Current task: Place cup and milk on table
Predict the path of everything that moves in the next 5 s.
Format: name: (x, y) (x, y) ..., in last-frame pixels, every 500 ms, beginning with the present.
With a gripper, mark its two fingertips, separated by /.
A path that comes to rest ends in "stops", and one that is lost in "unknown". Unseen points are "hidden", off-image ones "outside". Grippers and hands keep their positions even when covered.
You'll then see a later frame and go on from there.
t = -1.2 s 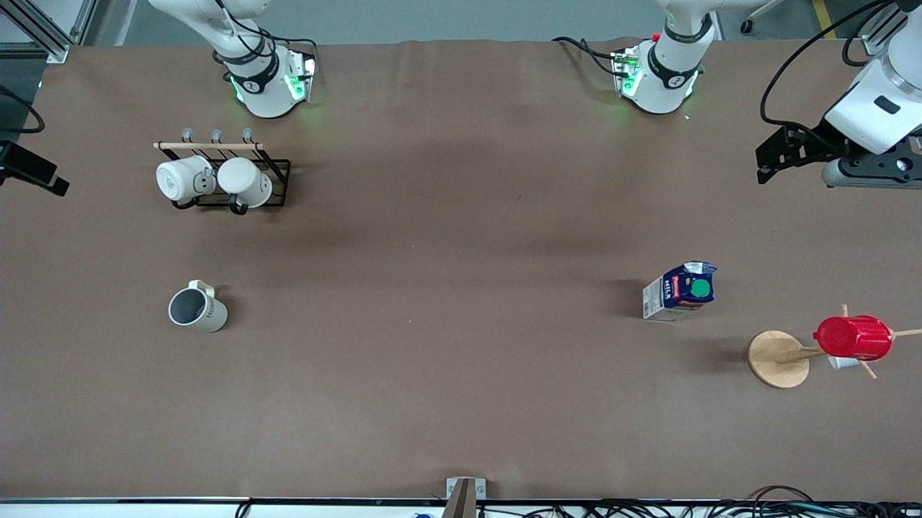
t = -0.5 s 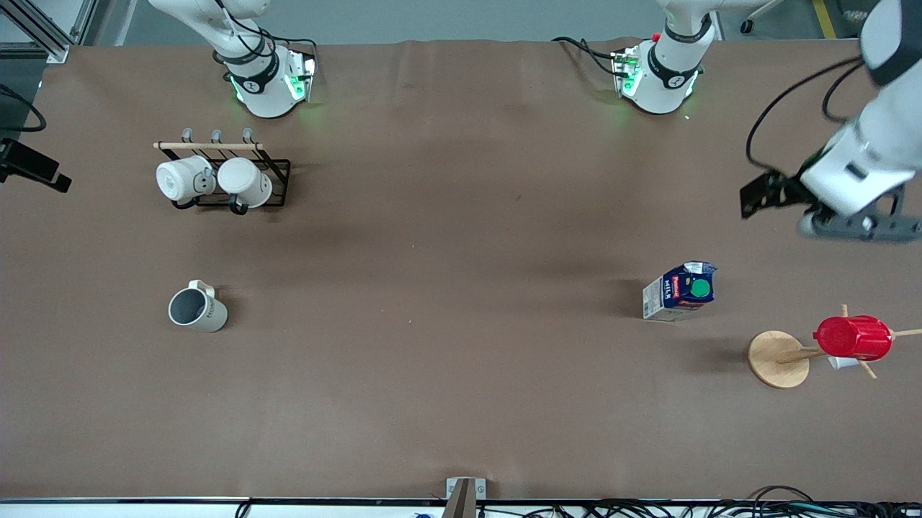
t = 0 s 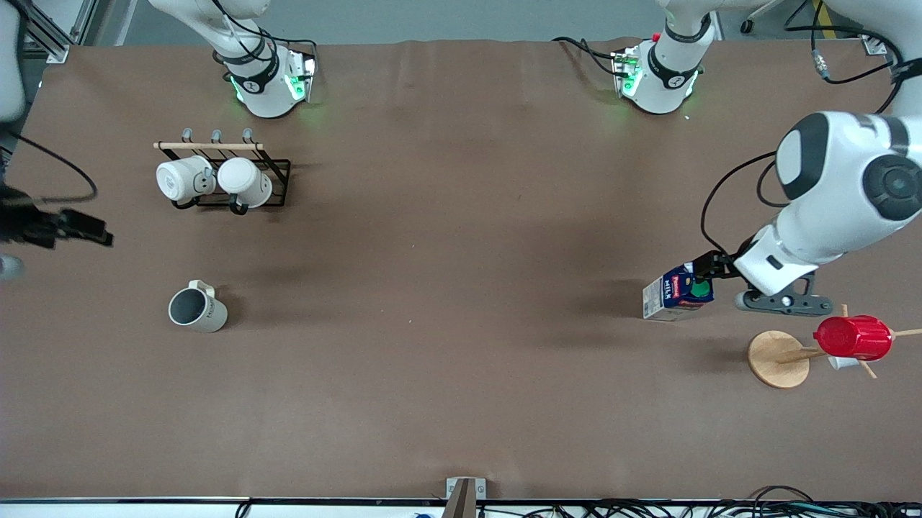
grey mug: (197, 307) (197, 307) (197, 307) (203, 306) (231, 305) (259, 304) (311, 298) (381, 287) (447, 278) stops
blue and white milk carton: (678, 292) (682, 291) (685, 289) (685, 287) (677, 285) (668, 283) (645, 278) (612, 271) (580, 264) (550, 263) (513, 268)
robot's left gripper: (702, 276)/(752, 280) (686, 280)/(731, 284) (690, 282)/(715, 284) (700, 277)/(718, 278) (701, 275)/(719, 276) (683, 273)/(702, 274) (653, 268)/(672, 267) (613, 260)/(630, 257) (583, 252)/(600, 248) (552, 252)/(568, 248) (516, 257)/(532, 253)
robot's right gripper: (58, 245)/(111, 243) (124, 300)/(167, 293) (140, 312)/(180, 303) (165, 315)/(191, 309) (179, 312)/(181, 312) (210, 308)/(212, 308) (313, 294)/(315, 295) (397, 289)/(399, 289) (430, 278)/(432, 278) (424, 278)/(437, 279) (389, 280)/(429, 286)

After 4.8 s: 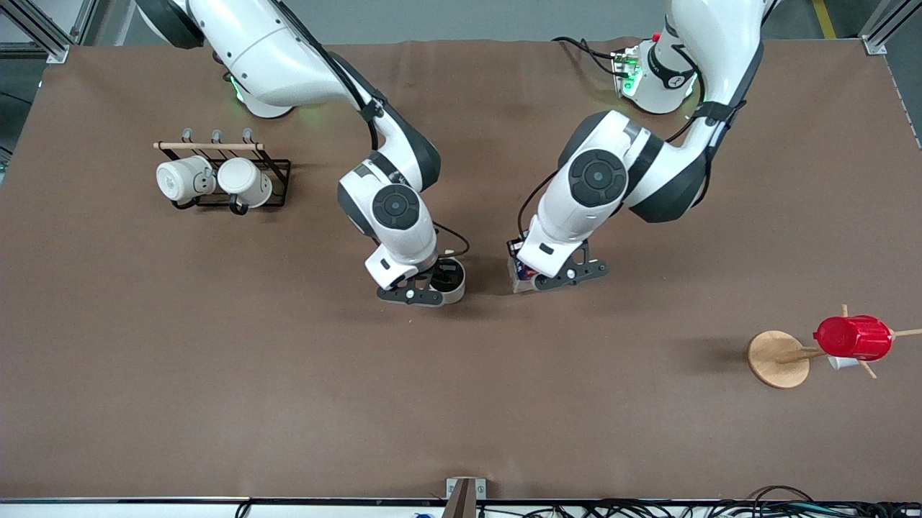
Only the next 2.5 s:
blue and white milk carton: (529, 266) (491, 271) stops
robot's left gripper: (531, 254)/(547, 250) (494, 260)/(509, 255) (483, 267)/(506, 260) (502, 283)/(546, 270) (657, 270)/(711, 253) (740, 216)/(806, 212)
robot's right gripper: (413, 280)/(443, 283) (300, 279)/(346, 293) (86, 244)/(136, 265) outside/(38, 201) (16, 187)/(71, 199) (21, 188)/(77, 199)

